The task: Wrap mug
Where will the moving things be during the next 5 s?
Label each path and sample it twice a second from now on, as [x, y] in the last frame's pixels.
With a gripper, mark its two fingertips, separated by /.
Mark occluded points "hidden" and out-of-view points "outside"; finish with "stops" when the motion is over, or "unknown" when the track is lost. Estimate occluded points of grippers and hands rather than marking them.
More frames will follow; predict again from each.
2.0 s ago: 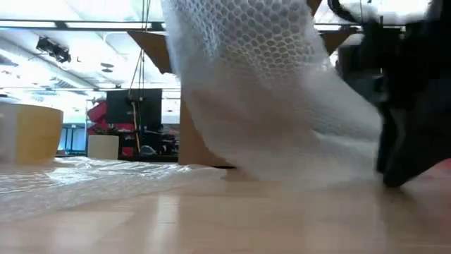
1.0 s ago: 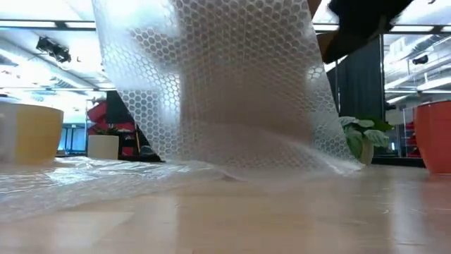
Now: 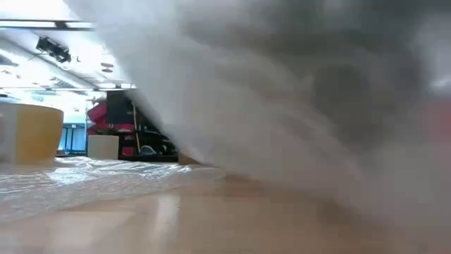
orange mug: [443, 137] [443, 137] [443, 137] [443, 137] [443, 137] [443, 137] [443, 137] [441, 137] [435, 136] [342, 80] [278, 57]
bubble wrap sheet: [282, 95] [335, 81] [303, 95] [258, 134] [213, 172] [203, 179] [202, 177] [201, 176] [201, 176] [196, 172] [192, 168]
right gripper: [361, 166]/[371, 171] [340, 131]/[350, 134] [317, 183]/[324, 187] [324, 158]/[331, 161] [331, 132]/[338, 134] [371, 113]/[376, 116] [418, 95]/[422, 99] [441, 96]/[445, 97] [428, 126]/[431, 119] [348, 48]/[358, 48] [291, 18]/[301, 19]

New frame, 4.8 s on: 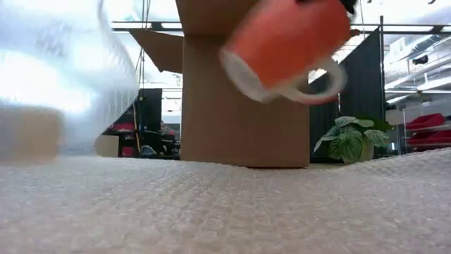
orange mug: [285, 46] [267, 74] [256, 98] [245, 99] [226, 95] [226, 99] [270, 100] [395, 76] [414, 111] [417, 127] [410, 131]
bubble wrap sheet: [194, 169] [189, 165] [186, 162] [185, 162] [185, 162] [185, 163] [188, 165] [192, 168] [186, 163] [183, 160] [182, 160]
right gripper: [300, 1]/[314, 6] [279, 43]/[281, 38] [269, 78]/[263, 67] [259, 80]/[255, 68] [236, 76]/[237, 63] [234, 81]/[237, 68] [285, 88]/[286, 74] [427, 73]/[430, 60] [442, 123]/[444, 103] [448, 156]/[450, 121] [447, 177]/[449, 123]

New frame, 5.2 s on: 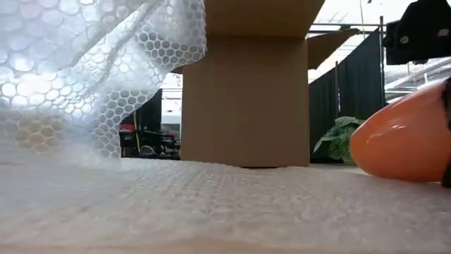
orange mug: [407, 133] [418, 121] [425, 126] [428, 128] stops
bubble wrap sheet: [182, 159] [182, 161] [182, 161] [186, 166] [191, 174] [193, 177] [194, 179] [194, 181] stops
left gripper: outside outside outside outside [58, 20]/[69, 17] [43, 30]/[58, 27] [54, 28]/[71, 29] [73, 23]/[90, 28] [86, 33]/[107, 40] [83, 70]/[109, 77] [50, 104]/[63, 102]
right gripper: [446, 185]/[448, 123] outside [450, 102]/[450, 90] [449, 91]/[450, 81] [449, 54]/[450, 45] outside outside outside outside outside outside

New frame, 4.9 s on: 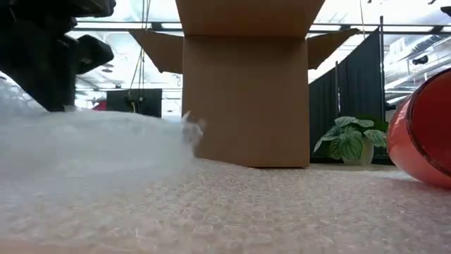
orange mug: [428, 128] [424, 129] [405, 115] [377, 92] [362, 102] [346, 112] [331, 110] [315, 105] [308, 90] [312, 61] [318, 40]
bubble wrap sheet: [196, 186] [190, 176] [190, 175] [197, 190] [196, 188] [194, 185] [191, 182] [189, 178] stops
left gripper: [59, 121]/[72, 120] [16, 34]/[27, 31] outside [68, 2]/[93, 13] [72, 46]/[99, 51] [75, 90]/[105, 90] [103, 91]/[126, 90] [137, 82]/[151, 81] [163, 71]/[170, 69] [176, 55]/[180, 52] [192, 40]/[196, 33]
right gripper: outside outside [423, 64]/[430, 74] [387, 41]/[398, 51] [363, 58]/[373, 67] [339, 76]/[348, 84] [322, 78]/[331, 85] [307, 77]/[316, 83] [305, 66]/[314, 73] [323, 42]/[330, 50] [340, 25]/[346, 35]

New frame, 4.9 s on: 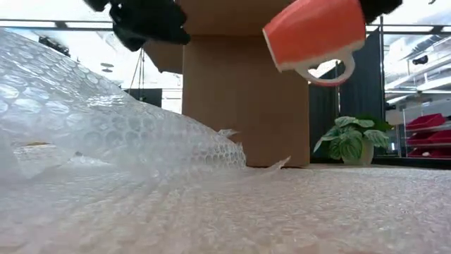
orange mug: [316, 37] [326, 55] [332, 93] [359, 116] [370, 128] [334, 122] [330, 117] [332, 133] [337, 134] [342, 135] [343, 135]
bubble wrap sheet: [187, 176] [187, 176] [187, 176] [187, 176] [185, 174] [182, 171] stops
left gripper: [186, 42]/[189, 37] [214, 30]/[223, 14] [243, 79]/[255, 70] [258, 127]/[271, 124] [257, 144]/[267, 143] [260, 106]/[269, 103] [277, 104]/[290, 98] [291, 95]/[305, 85] [295, 91]/[309, 81] [300, 87]/[313, 77] [302, 81]/[315, 69]
right gripper: [337, 23]/[342, 32] [354, 34]/[359, 47] [346, 73]/[353, 83] [364, 92]/[370, 102] [369, 101]/[377, 109] [338, 101]/[346, 107] [336, 98]/[343, 107] [345, 114]/[353, 122] [387, 117]/[395, 123] [429, 121]/[436, 125] [446, 134]/[450, 136]

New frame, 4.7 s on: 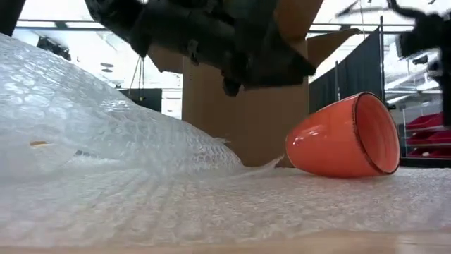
orange mug: [343, 135] [343, 135] [343, 135] [346, 134] [335, 133] [325, 134] stops
bubble wrap sheet: [182, 171] [181, 167] [180, 164] [189, 152] [201, 149] [203, 147] [204, 147] [207, 145] [205, 147] [202, 149] [200, 150]
left gripper: [302, 83]/[316, 71] [301, 80]/[315, 68] [300, 77]/[314, 66] [300, 77]/[314, 67] [302, 90]/[315, 80] [303, 90]/[316, 79] [307, 107]/[321, 96] [303, 108]/[316, 97] [302, 109]/[315, 98] stops
right gripper: [445, 125]/[450, 128] [446, 139]/[450, 142] [447, 154]/[450, 157] [442, 138]/[448, 141] [405, 108]/[413, 116] [390, 92]/[400, 100] [403, 78]/[414, 85] [421, 56]/[435, 62] [417, 73]/[430, 79] [413, 90]/[425, 96] [385, 107]/[396, 112]

